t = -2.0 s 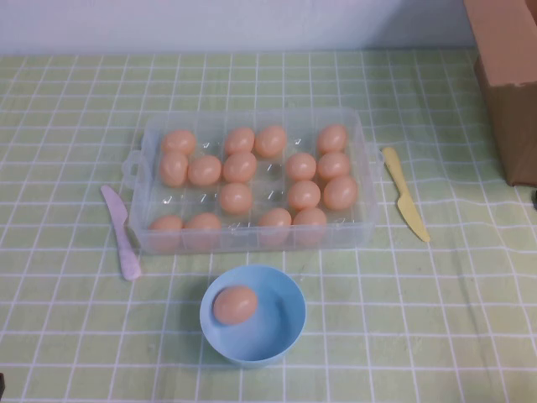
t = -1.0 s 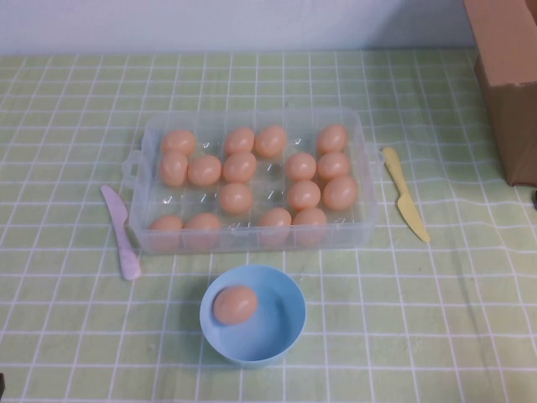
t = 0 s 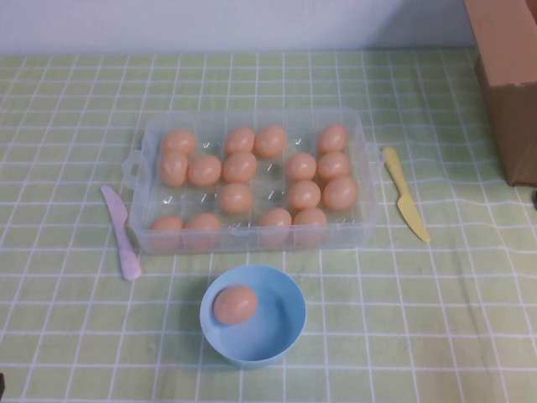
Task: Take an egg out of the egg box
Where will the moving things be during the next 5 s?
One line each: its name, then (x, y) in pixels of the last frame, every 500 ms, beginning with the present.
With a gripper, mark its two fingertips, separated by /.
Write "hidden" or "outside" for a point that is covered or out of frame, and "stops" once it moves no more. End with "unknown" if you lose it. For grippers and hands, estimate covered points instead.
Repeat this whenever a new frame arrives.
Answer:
brown egg: (304, 195) (304, 195) (304, 195) (304, 195) (304, 195) (304, 195) (303, 185) (303, 173) (302, 161) (291, 205) (282, 282)
robot's right gripper: outside outside (467, 245)/(467, 245) (335, 201)/(341, 198) (290, 180)/(322, 176) (287, 190)/(319, 187) (285, 194)/(316, 191) (286, 193)/(312, 190) (284, 155)/(312, 153) (261, 197)/(291, 183) (255, 277)/(281, 259)

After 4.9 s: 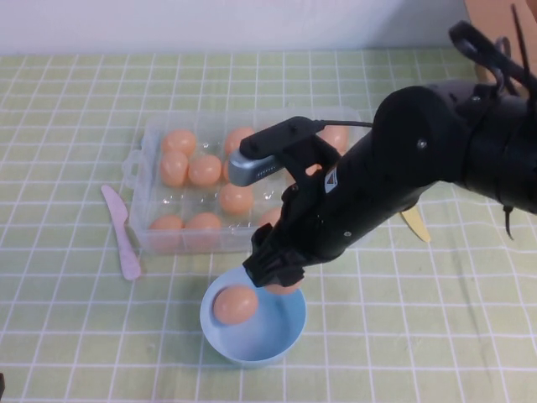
brown egg: (282, 276) (284, 306) (281, 309) (278, 318) (275, 328) (276, 328) (276, 328) (277, 326) (279, 325) stops
robot's right gripper: (256, 273)/(284, 256) (259, 306)/(283, 287) (257, 310)/(280, 291) (258, 316)/(283, 296) (253, 297)/(279, 275) (321, 298)/(322, 297) (418, 328)/(418, 328) (448, 292)/(449, 292) outside outside outside

